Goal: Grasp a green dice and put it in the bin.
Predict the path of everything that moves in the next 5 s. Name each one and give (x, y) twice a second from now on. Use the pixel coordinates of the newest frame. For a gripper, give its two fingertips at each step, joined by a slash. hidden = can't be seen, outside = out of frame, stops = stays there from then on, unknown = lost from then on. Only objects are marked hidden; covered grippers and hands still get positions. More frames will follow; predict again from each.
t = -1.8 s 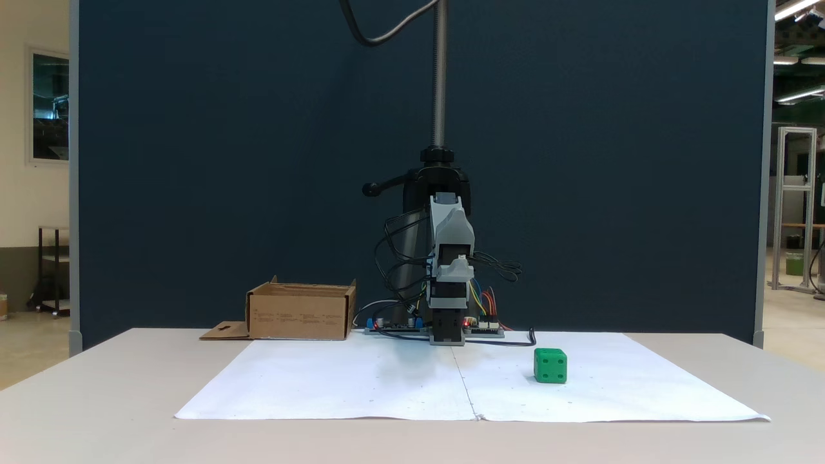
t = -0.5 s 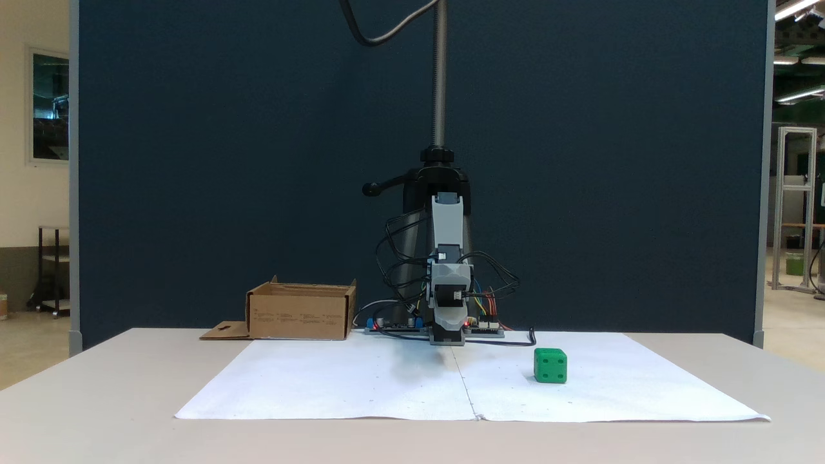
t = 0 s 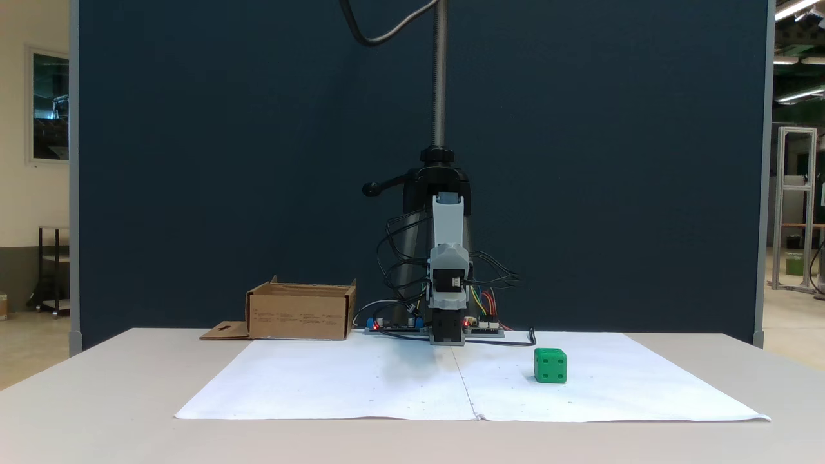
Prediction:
gripper: (452, 206)/(453, 244) (451, 202)/(453, 240) (454, 189)/(455, 233) (482, 190)/(474, 229) (538, 249)/(510, 271) (574, 272)/(537, 289) (592, 292)/(550, 306) (607, 307)/(564, 319) (626, 320)/(581, 332) (629, 342)/(584, 352) (637, 355)/(591, 364)

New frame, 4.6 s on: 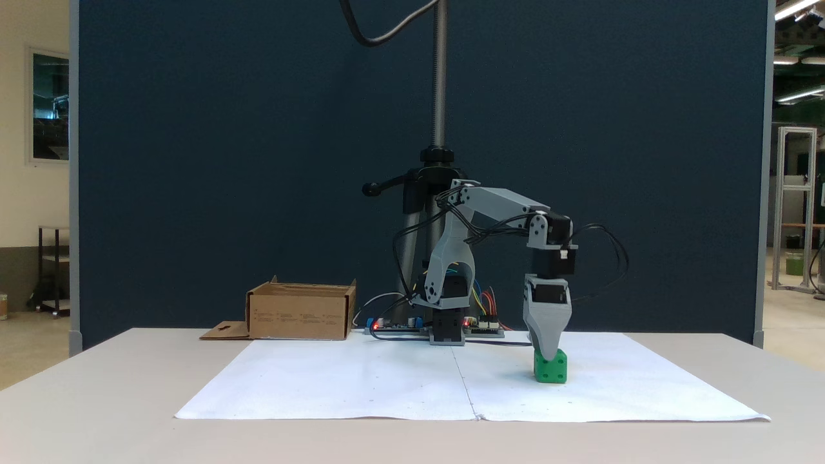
green dice: (550, 366) (550, 366) (550, 366) (550, 366) (550, 366) (550, 366) (545, 365) (490, 331) (384, 288) (331, 271) (302, 264)
gripper: (630, 345)/(585, 354) (636, 355)/(591, 364) (635, 360)/(590, 369) (637, 365)/(592, 373) (634, 372)/(591, 379) (632, 373)/(591, 380) (613, 379)/(589, 383) (547, 333)/(524, 341) (356, 252)/(355, 268) (252, 241)/(265, 256) (259, 234)/(269, 248)

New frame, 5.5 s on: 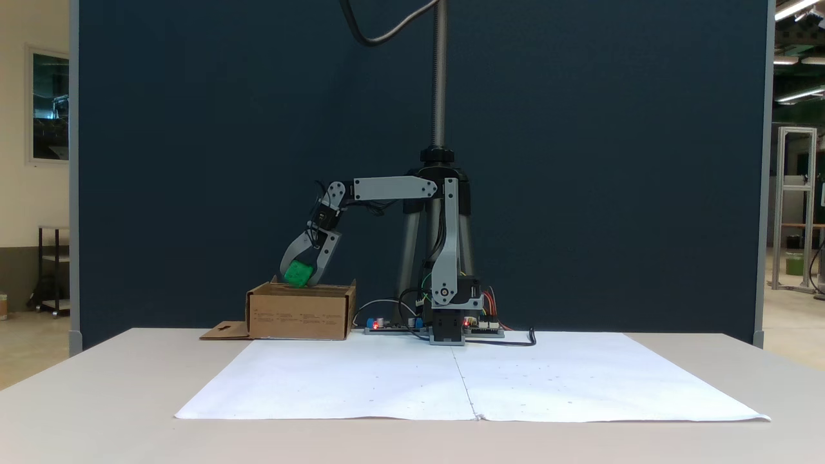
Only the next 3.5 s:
gripper: (258, 244)/(268, 258) (255, 235)/(269, 256) (235, 182)/(251, 214) (324, 137)/(331, 182) (459, 172)/(456, 217) (457, 234)/(454, 275) (452, 247)/(453, 288) (453, 216)/(454, 255)

